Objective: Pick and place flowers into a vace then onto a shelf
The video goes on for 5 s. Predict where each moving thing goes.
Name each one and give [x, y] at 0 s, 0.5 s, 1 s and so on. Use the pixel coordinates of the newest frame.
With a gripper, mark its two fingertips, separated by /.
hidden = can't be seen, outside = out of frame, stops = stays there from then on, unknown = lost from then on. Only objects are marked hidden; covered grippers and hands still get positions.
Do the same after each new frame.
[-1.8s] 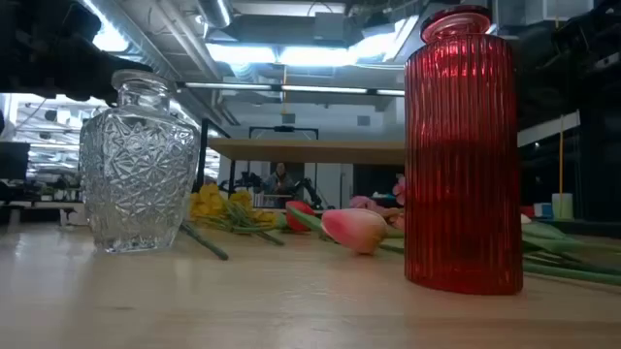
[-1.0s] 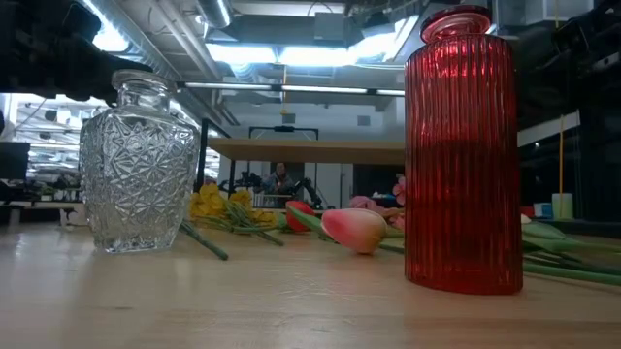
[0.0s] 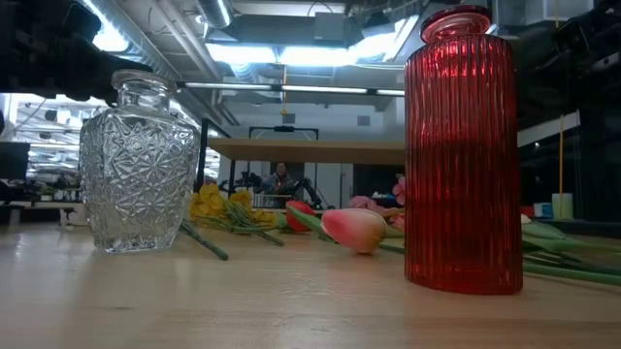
robot's left gripper: [152, 76]/[152, 76] [152, 76]/[152, 76] [152, 76]/[152, 76] [152, 76]/[152, 76] [153, 76]/[152, 76] [152, 76]/[152, 76] [157, 75]/[157, 75] [164, 82]/[164, 81] [176, 90]/[176, 90] [196, 82]/[196, 82] [202, 81]/[202, 81]
robot's right gripper: [491, 81]/[489, 83] [491, 81]/[489, 83] [491, 81]/[489, 83] [491, 81]/[489, 83] [491, 81]/[489, 83] [491, 81]/[489, 82] [491, 81]/[489, 82] [491, 80]/[489, 82] [485, 71]/[483, 73] [471, 74]/[470, 75] [457, 83]/[456, 84]

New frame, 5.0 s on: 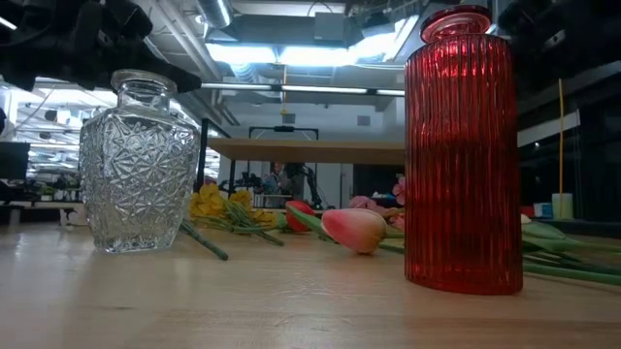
robot's left gripper: [202, 81]/[202, 81] [212, 74]/[212, 73] [219, 83]/[218, 83] stops
robot's right gripper: [457, 83]/[456, 84] [451, 75]/[451, 76] [472, 77]/[471, 77] [523, 90]/[522, 91] [530, 74]/[519, 83] [580, 128]/[532, 152] [594, 188]/[542, 204] [600, 235]/[547, 240] [591, 241]/[540, 244] [579, 242]/[538, 244] [562, 244]/[556, 244]

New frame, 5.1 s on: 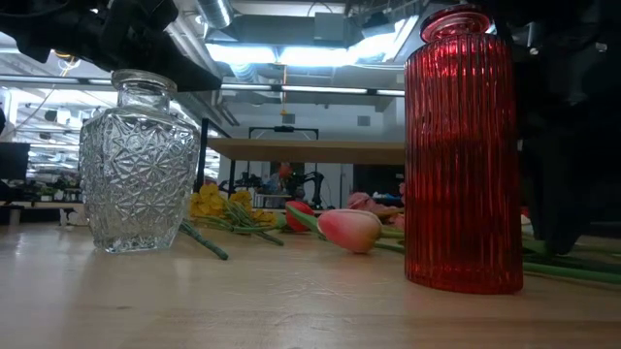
pink tulip: [457, 243] [461, 208] [463, 155] [454, 101] [431, 83] [417, 71] hidden hidden hidden hidden hidden
robot's right gripper: [560, 244]/[559, 244] [565, 239]/[564, 239] [534, 153]/[534, 154] [467, 98]/[467, 98] [435, 76]/[435, 76] [419, 58]/[419, 58] outside outside outside outside outside

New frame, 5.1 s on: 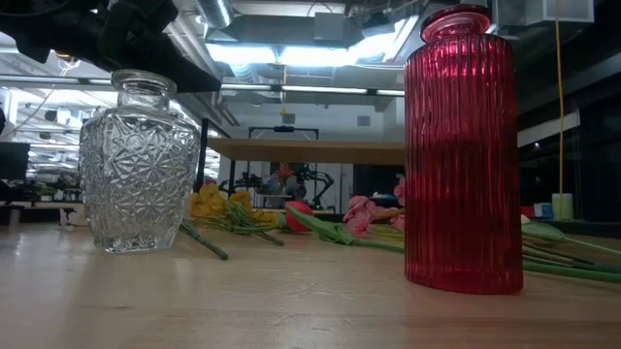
pink tulip: hidden [455, 6] [452, 6] [449, 7] [452, 5] [452, 10] [445, 15] [445, 18] [450, 22] [460, 25] [445, 31]

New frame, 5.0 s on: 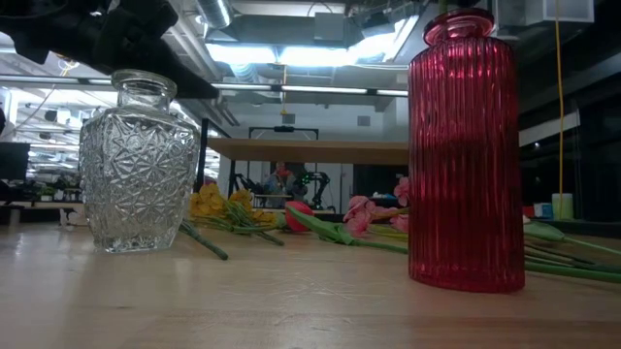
robot's right gripper: outside outside outside [410, 62]/[403, 69] [395, 69]/[391, 80] [378, 74]/[377, 85] [358, 99]/[359, 108] [329, 122]/[332, 129] [325, 133]/[329, 140] [325, 138]/[328, 143] [321, 137]/[325, 143]

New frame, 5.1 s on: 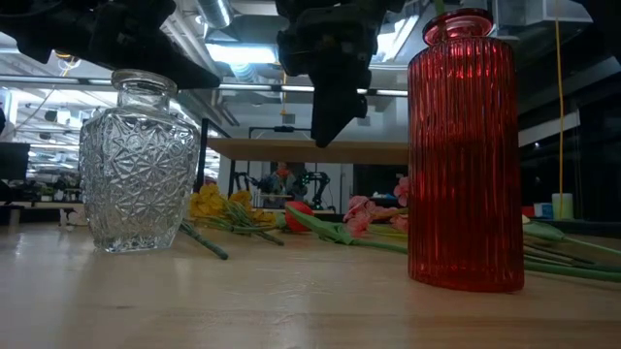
red tulip: [422, 247] [422, 247] [422, 247] [422, 247] [422, 247] [421, 243] [421, 241] [411, 230] [407, 189] [407, 115] [410, 82]
robot's right gripper: [319, 135]/[324, 143] [313, 151]/[325, 162] [317, 195]/[330, 199] [314, 196]/[326, 200] [319, 205]/[329, 207] [327, 233]/[337, 233] [320, 232]/[329, 232] [327, 233]/[328, 233] [334, 189]/[334, 189] [337, 78]/[337, 78] [363, 46]/[363, 46]

